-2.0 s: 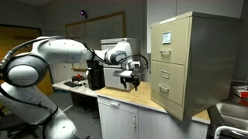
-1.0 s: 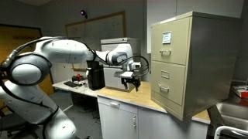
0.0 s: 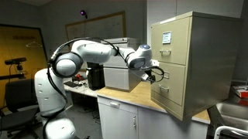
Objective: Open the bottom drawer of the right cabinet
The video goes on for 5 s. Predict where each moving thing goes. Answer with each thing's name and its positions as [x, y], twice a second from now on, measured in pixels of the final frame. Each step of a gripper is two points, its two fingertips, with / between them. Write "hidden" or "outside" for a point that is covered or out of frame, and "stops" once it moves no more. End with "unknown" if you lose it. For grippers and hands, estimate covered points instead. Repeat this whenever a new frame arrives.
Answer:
gripper: [152, 83]/[144, 78] [156, 87]/[150, 80] [160, 90]/[155, 82] [162, 96]/[159, 87] [164, 95]/[163, 86] [164, 97]/[165, 88] [164, 96]/[164, 89] [165, 91]/[165, 89] [166, 86]/[165, 86] [154, 77]/[154, 77] [157, 82]/[152, 79]

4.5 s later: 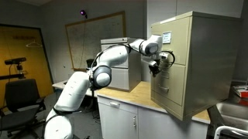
gripper: [155, 77]/[154, 76] [157, 82]/[152, 79] [160, 84]/[154, 78] [159, 94]/[156, 87] [157, 97]/[157, 89] [157, 90]/[157, 81] [161, 95]/[162, 86] [166, 93]/[167, 84] [167, 91]/[168, 82] [164, 92]/[165, 83] [162, 93]/[163, 84]

